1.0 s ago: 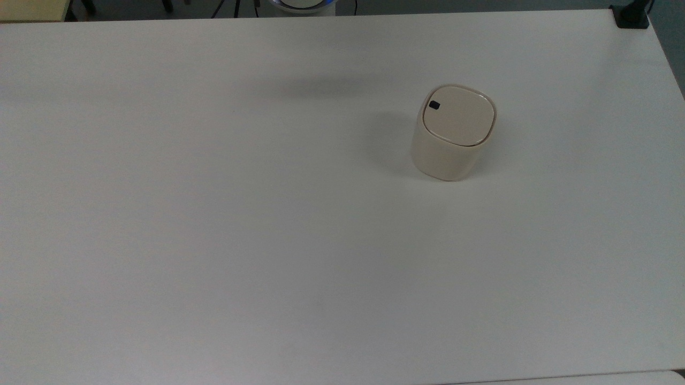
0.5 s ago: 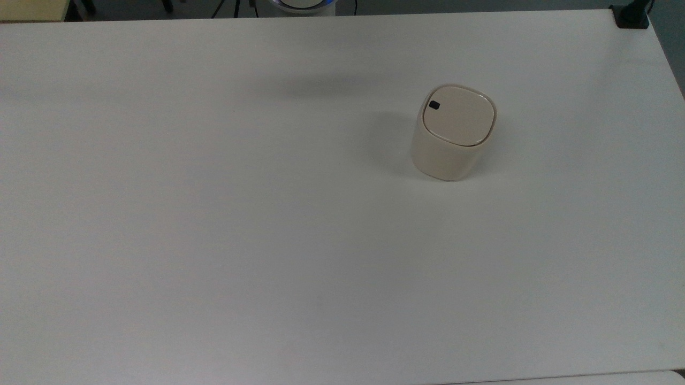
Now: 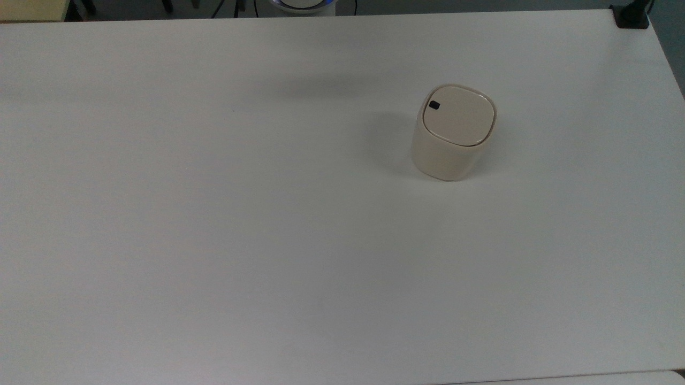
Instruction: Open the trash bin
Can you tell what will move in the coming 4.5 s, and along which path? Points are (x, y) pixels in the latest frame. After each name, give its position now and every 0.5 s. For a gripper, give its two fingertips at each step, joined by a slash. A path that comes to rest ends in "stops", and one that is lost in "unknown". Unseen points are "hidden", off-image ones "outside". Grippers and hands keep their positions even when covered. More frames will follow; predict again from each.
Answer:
beige trash bin lid: (459, 115) (459, 115) (459, 115) (459, 115) (459, 116) (460, 115) (466, 111) (485, 108) (491, 107) (491, 107)
gripper: (198, 8)/(242, 11) (224, 14)/(225, 14) (307, 37)/(307, 37) (409, 65)/(410, 65) (440, 104)/(440, 104) (439, 113)/(439, 113) (435, 109)/(436, 109) (326, 67)/(327, 67) (243, 26)/(245, 26) (217, 23)/(245, 25)

